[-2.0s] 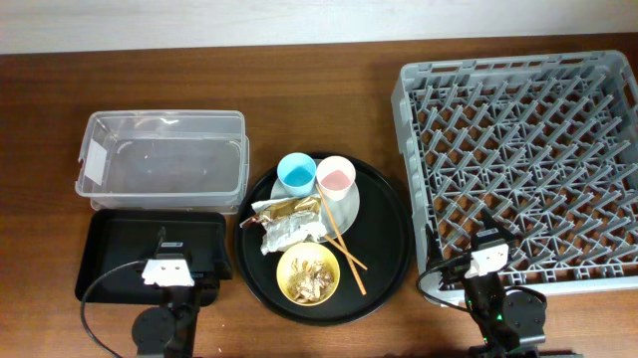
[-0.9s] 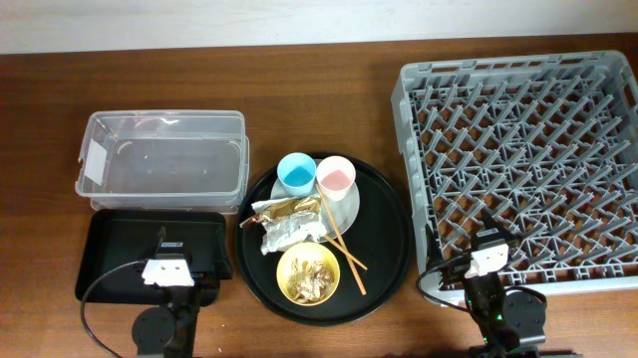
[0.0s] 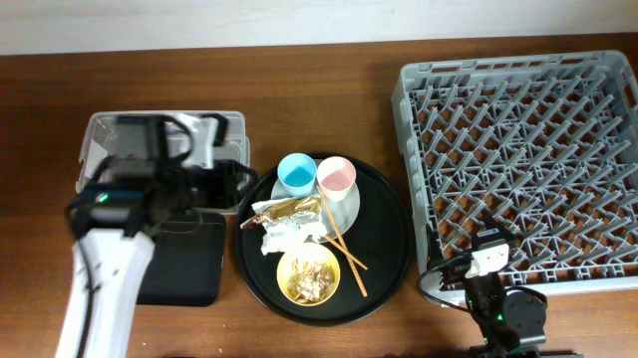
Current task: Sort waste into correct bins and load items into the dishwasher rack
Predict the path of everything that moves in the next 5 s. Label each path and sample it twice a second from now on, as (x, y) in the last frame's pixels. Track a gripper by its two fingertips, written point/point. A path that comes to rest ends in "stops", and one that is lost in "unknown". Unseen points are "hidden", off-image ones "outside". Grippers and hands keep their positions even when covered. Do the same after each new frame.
crumpled white napkin: (289, 225) (289, 225) (289, 225) (275, 197) (236, 183) (196, 169) (188, 166) (188, 166) hidden (188, 166) (188, 166)
gold foil wrapper: (285, 210) hidden hidden (269, 234) (270, 233) (271, 232) (273, 237) hidden hidden (197, 156) (197, 156)
robot's left gripper: (241, 174)/(256, 174) (281, 226)/(307, 227) (291, 239)/(291, 239) (277, 204)/(277, 204) (160, 161)/(198, 144) (256, 230)/(287, 240) (261, 229)/(286, 235) (257, 195)/(257, 195) (181, 150)/(221, 144) (290, 203)/(315, 207) (324, 272)/(339, 276)

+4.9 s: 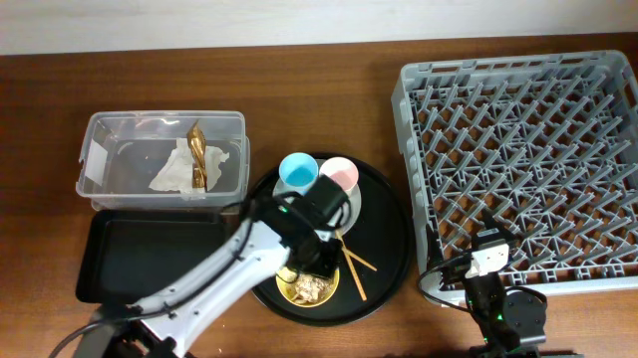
yellow bowl: (308, 273) (300, 268) (292, 262) (281, 254) (188, 216) (154, 220) (126, 217) (123, 213) (227, 234) (284, 256) (293, 270)
food scraps: (309, 280) hidden hidden hidden (165, 215) (150, 258) (144, 265) stops
robot's left gripper: (314, 265)/(328, 268) (330, 272)/(343, 275) (309, 269)/(314, 271) (310, 264)/(310, 264) (211, 200)/(211, 200) (148, 216)/(148, 216) (119, 215)/(119, 215) (114, 214)/(114, 214) (195, 195)/(195, 195) (311, 268)/(311, 268) (332, 227)/(333, 227)

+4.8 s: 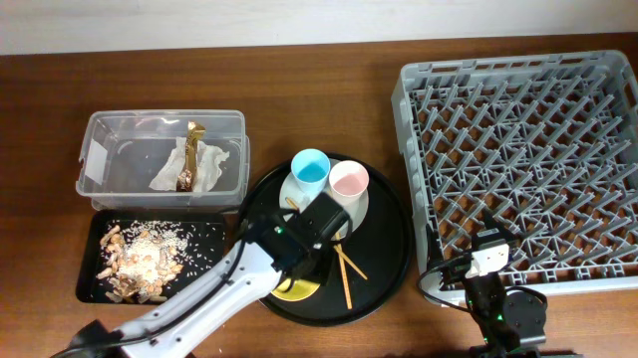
wooden chopstick: (326, 239) (326, 239) (326, 239) (326, 239) (326, 239) (326, 239) (327, 185) (388, 169) (455, 161) stops
robot's left gripper: (301, 265)/(315, 269) (344, 243)/(357, 245) (185, 181)/(202, 169) (191, 201)/(209, 192) (190, 197)/(210, 188) (180, 197)/(202, 187) (180, 198)/(202, 186) (180, 200)/(203, 189) (177, 200)/(202, 187) (160, 208)/(212, 183) (161, 209)/(212, 184)
robot's right gripper: (429, 225)/(480, 211) (429, 225)/(480, 211) (426, 225)/(477, 208) (439, 231)/(490, 219) (360, 263)/(374, 251) (347, 273)/(357, 265) (336, 239)/(337, 239) (464, 172)/(464, 172) (376, 211)/(388, 211) (321, 258)/(342, 253) (320, 242)/(340, 238)

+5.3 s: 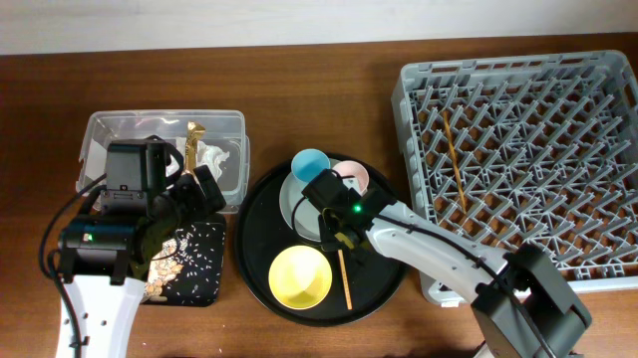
wooden chopstick: (340, 249) (342, 250) (401, 217) (487, 162) (446, 178) stops
blue cup: (310, 170) (310, 170) (310, 170) (310, 170) (310, 170) (310, 170) (310, 170) (310, 170) (304, 182) (299, 191) (295, 200)
robot's left gripper: (161, 209)/(212, 184) (161, 209)/(212, 184) (161, 209)/(212, 184) (161, 209)/(212, 184) (161, 209)/(212, 184) (161, 204)/(212, 179) (213, 188)/(238, 177) (284, 173)/(307, 170) (279, 154)/(279, 154) (280, 190)/(280, 190) (280, 183)/(280, 183)
robot's right gripper: (330, 234)/(350, 231) (334, 254)/(350, 250) (341, 227)/(341, 226) (481, 169)/(481, 169) (455, 171)/(482, 168) (340, 237)/(366, 229) (327, 229)/(354, 220) (403, 202)/(434, 200) (385, 178)/(423, 173) (345, 230)/(353, 171) (305, 240)/(304, 193)

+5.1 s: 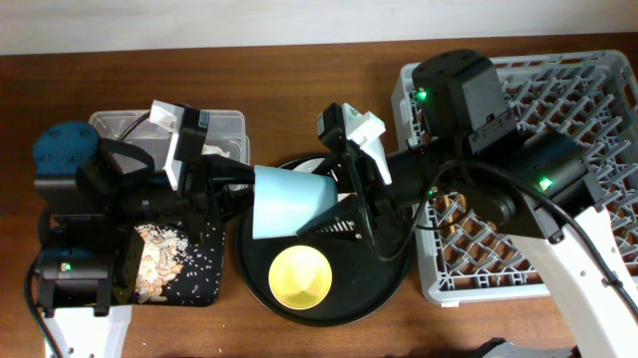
blue cup: (294, 202) (362, 157) (425, 165) (449, 185) (441, 190) stops
pink cup: hidden (351, 182) (351, 182) (351, 182) (351, 182) (341, 198) (339, 210) (345, 211) (343, 207) (341, 203) (323, 167)
robot's left gripper: (279, 180)/(279, 180) (222, 128)/(235, 138) (205, 164)/(227, 158) (206, 165)/(228, 158) (321, 168)/(345, 171) (327, 176)/(351, 180) (313, 224)/(322, 223) (322, 214)/(338, 211) (333, 211)/(346, 205) (342, 198)/(342, 198) (316, 171)/(316, 171)
robot's right gripper: (302, 232)/(300, 193) (320, 199)/(335, 175) (443, 180)/(472, 178) (439, 186)/(475, 185) (459, 173)/(515, 174) (462, 177)/(518, 178) (459, 185)/(518, 185) (458, 186)/(517, 185) (458, 188)/(516, 187) (458, 186)/(516, 186) (386, 184)/(418, 170)

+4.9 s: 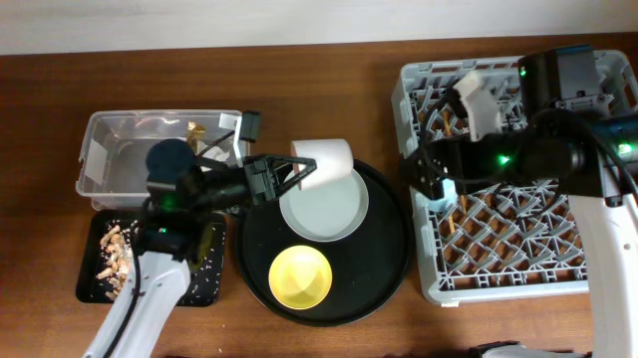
yellow bowl: (300, 277) (300, 277) (300, 277) (300, 277) (300, 277) (300, 277) (300, 277) (300, 277) (339, 240) (437, 145) (481, 104)
pink cup: (322, 163) (325, 180) (328, 184) (326, 181) (398, 140) (437, 125) (437, 135) (437, 137) (437, 137) hidden (437, 137)
robot's left gripper: (315, 164)/(315, 164) (308, 183)/(308, 183) (316, 186)/(316, 186) (314, 183)/(314, 183) (271, 157)/(269, 161) (272, 163)/(270, 172) (192, 141)/(193, 146) (129, 149)/(130, 149) stops
robot's right gripper: (400, 171)/(444, 159) (359, 208)/(390, 180) (330, 210)/(350, 183) (342, 197)/(350, 179) (383, 161)/(403, 152) (437, 131)/(463, 130) (333, 218)/(362, 194) (259, 323)/(275, 288) (276, 296)/(280, 290) (420, 158)/(420, 158) (490, 110)/(490, 110)

